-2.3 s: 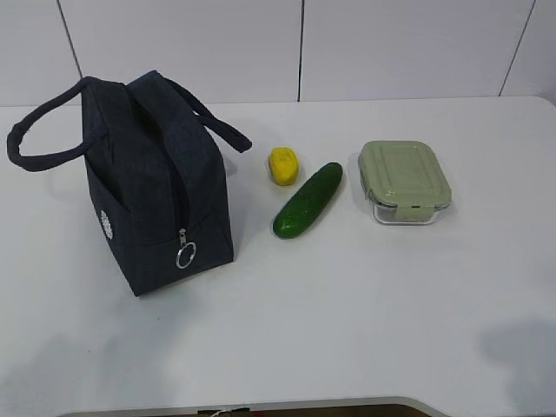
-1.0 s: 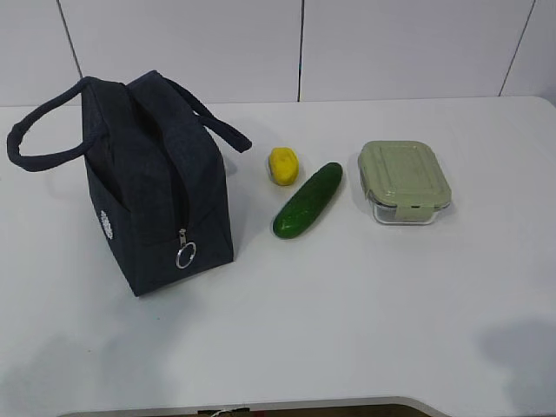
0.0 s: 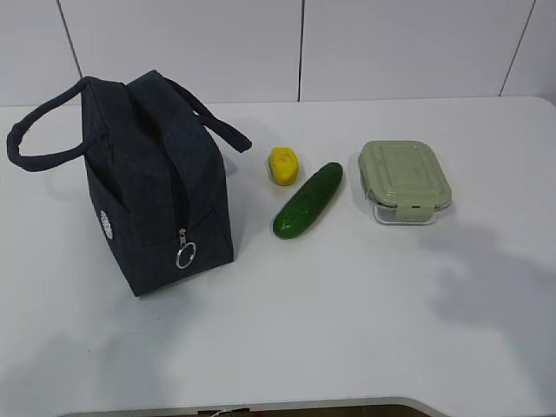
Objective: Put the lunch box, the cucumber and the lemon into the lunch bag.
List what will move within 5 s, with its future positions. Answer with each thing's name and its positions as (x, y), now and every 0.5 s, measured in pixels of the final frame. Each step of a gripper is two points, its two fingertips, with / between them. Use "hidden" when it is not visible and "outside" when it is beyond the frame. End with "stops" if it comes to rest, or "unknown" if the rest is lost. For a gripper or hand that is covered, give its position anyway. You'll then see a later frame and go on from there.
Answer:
robot's right gripper: outside (543, 78)/outside (481, 51)/(515, 67) (490, 110)/(512, 128) (465, 135)/(484, 153) (453, 142)/(471, 161) (431, 159)/(449, 177) (427, 161)/(443, 181) (419, 161)/(435, 180) (410, 166)/(426, 186) (412, 166)/(425, 183)

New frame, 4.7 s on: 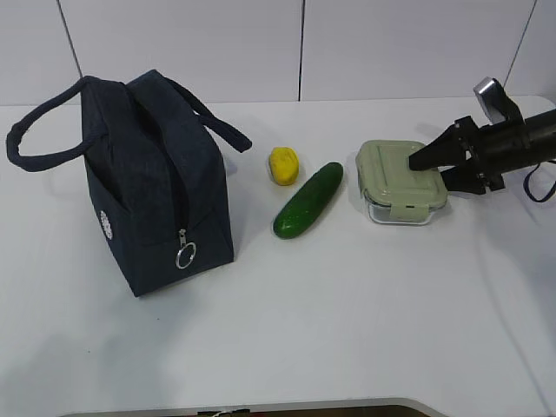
green-lidded glass lunch box: (401, 182) (400, 181) (399, 180) (401, 177) (402, 174) (405, 163) (408, 137) (410, 109) (393, 107) (360, 99) (346, 76)
robot's left gripper: outside outside outside outside outside outside outside outside (34, 88)/(60, 57) (69, 131)/(94, 102) (105, 145)/(129, 118)
robot's right gripper: (411, 166)/(426, 184) (412, 166)/(425, 183) (413, 166)/(424, 182) (413, 166)/(424, 182) (414, 163)/(425, 179) (419, 147)/(431, 164) (424, 121)/(435, 139) (428, 90)/(438, 110) (414, 90)/(425, 109) (376, 83)/(386, 103) (362, 50)/(372, 71)

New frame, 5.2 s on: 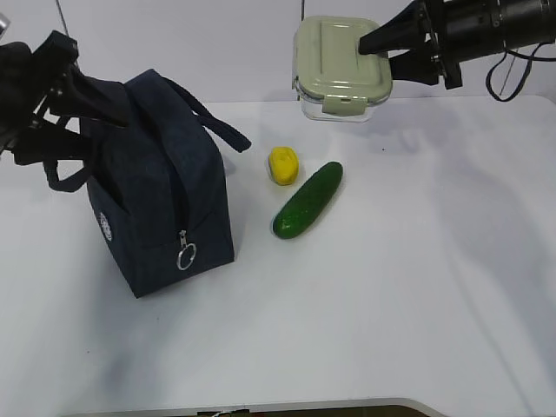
navy lunch bag: (158, 184) (159, 182) (161, 186) (162, 190) (163, 191) (163, 191) (163, 191) (165, 192) (168, 193) stops
green-lidded glass lunch box: (342, 68) (307, 76) (260, 82) (226, 76) (216, 55) (202, 50) (185, 62) (182, 83) (185, 117) (186, 148) (183, 162)
robot's left gripper: (109, 149)/(133, 122) (118, 133)/(122, 129) (122, 135)/(123, 134) (131, 137)/(132, 136) stops
robot's right gripper: (360, 49)/(370, 70) (332, 54)/(344, 75) (279, 57)/(292, 79) (241, 65)/(256, 87) (236, 15)/(251, 40) (214, 22)/(230, 47) (204, 31)/(222, 55) (202, 57)/(219, 78) (218, 96)/(236, 108) (207, 124)/(227, 128) (185, 146)/(207, 144)

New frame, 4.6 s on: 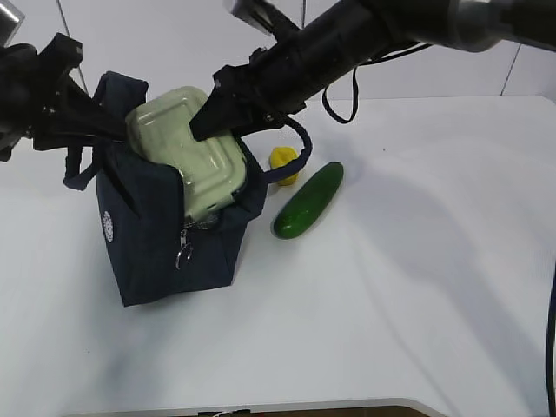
navy lunch bag: (171, 193) (170, 194) (169, 194) (166, 197) (162, 200) (160, 203) (164, 199) (163, 198) stops
green-lidded glass lunch box: (186, 156) (182, 164) (178, 172) (176, 181) (175, 189) (174, 199) (172, 210) (169, 214) stops
robot's left gripper: (131, 136)/(132, 136) (132, 138)/(133, 138) (132, 140)/(133, 139) (132, 140)/(133, 139) (133, 140)/(133, 139) (132, 142)/(132, 142) (130, 143)/(131, 142) (125, 147)/(126, 146) (118, 143)/(118, 143) (114, 143)/(115, 142) (113, 141)/(114, 140)
robot's right gripper: (197, 131)/(218, 134) (180, 151)/(201, 147) (164, 154)/(186, 145) (157, 166)/(175, 152) (150, 179)/(166, 160) (148, 183)/(164, 161) (138, 171)/(158, 143) (155, 139)/(179, 113) (231, 110)/(269, 96) (312, 85)/(355, 85) (308, 121)/(348, 129)

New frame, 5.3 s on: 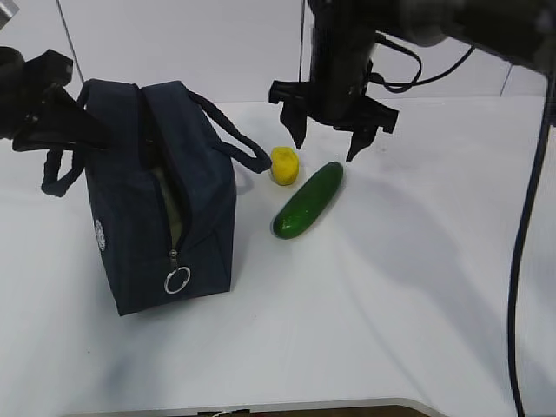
green cucumber: (308, 201) (308, 201) (308, 201) (308, 201) (308, 201) (308, 201) (310, 182) (290, 134) (244, 83) (180, 42) (150, 70)
robot's right gripper: (302, 144)/(346, 155) (309, 157)/(351, 170) (306, 168)/(346, 182) (305, 176)/(344, 189) (298, 185)/(336, 199) (297, 190)/(335, 204) (304, 189)/(328, 197) (293, 111)/(318, 116) (232, 77)/(259, 83) (159, 5)/(190, 22) (128, 29)/(162, 42)

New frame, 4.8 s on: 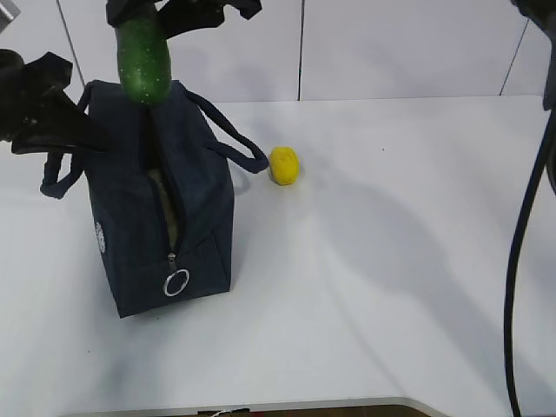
green cucumber: (141, 41) (161, 102) (168, 132) (173, 161) (175, 186) (168, 198) (159, 203) stops
robot's left gripper: (113, 144)/(114, 144) (113, 146)/(113, 146) (113, 146)/(113, 146) (115, 143)/(116, 143) (115, 143)/(116, 143) (106, 152)/(107, 152) (98, 160)/(99, 160) stops
robot's right gripper: (120, 15)/(154, 31) (140, 83)/(171, 92) (130, 109)/(163, 113) (153, 163)/(184, 164) (143, 159)/(184, 160) (127, 102)/(172, 107) (226, 54)/(266, 47) (272, 93)/(309, 85) (264, 141)/(300, 134) (267, 164)/(303, 157) (268, 152)/(303, 150)

